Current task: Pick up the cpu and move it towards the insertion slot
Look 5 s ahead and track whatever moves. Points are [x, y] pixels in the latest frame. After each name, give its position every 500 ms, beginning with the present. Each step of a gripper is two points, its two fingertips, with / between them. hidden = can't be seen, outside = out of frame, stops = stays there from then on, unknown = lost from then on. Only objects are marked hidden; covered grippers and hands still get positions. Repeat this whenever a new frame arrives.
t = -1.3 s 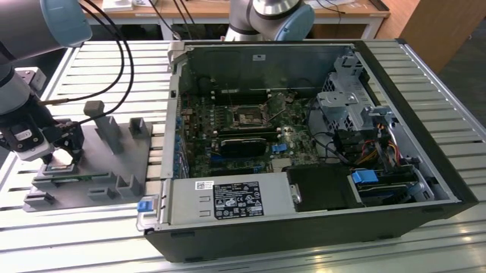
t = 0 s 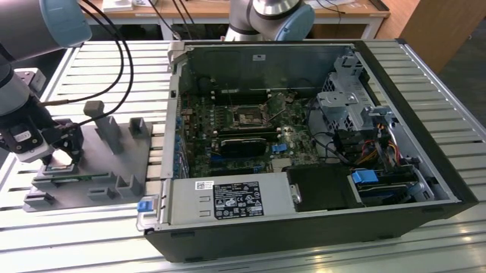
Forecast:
silver square CPU: [62, 158] [62, 158] [61, 157] [59, 155] [57, 154] [55, 152] [54, 151] [53, 151] stops
gripper: [76, 159]/[50, 161] [75, 159]/[52, 161] [74, 158]/[51, 160] [73, 157]/[49, 159] [71, 155]/[48, 157] [70, 154]/[47, 156] [69, 153]/[45, 155] [68, 152]/[44, 154] stops

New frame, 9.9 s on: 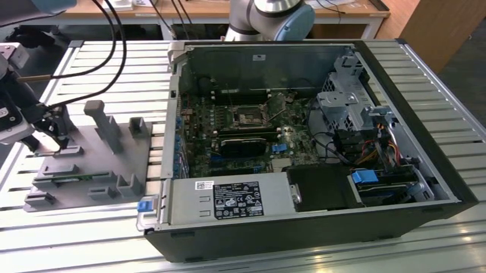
silver square CPU: [46, 144] [46, 143] [46, 143] [44, 142] [43, 140] [42, 139] [40, 138] [40, 137] stops
gripper: [63, 145]/[38, 147] [62, 145]/[37, 147] [62, 144]/[37, 146] [61, 143]/[36, 145] [60, 141]/[34, 143] [59, 139]/[33, 142] [58, 138]/[32, 140] [57, 137]/[31, 139] [56, 136]/[30, 138] stops

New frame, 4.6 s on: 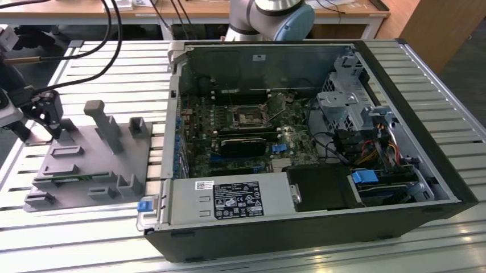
silver square CPU: [38, 135] [37, 134] [37, 133] [36, 132] [35, 130] [34, 129] [34, 128] stops
gripper: [55, 135]/[29, 137] [54, 134]/[28, 136] [54, 133]/[27, 135] [53, 132]/[27, 134] [52, 130]/[26, 132] [51, 129]/[25, 131] [51, 128]/[24, 130] stops

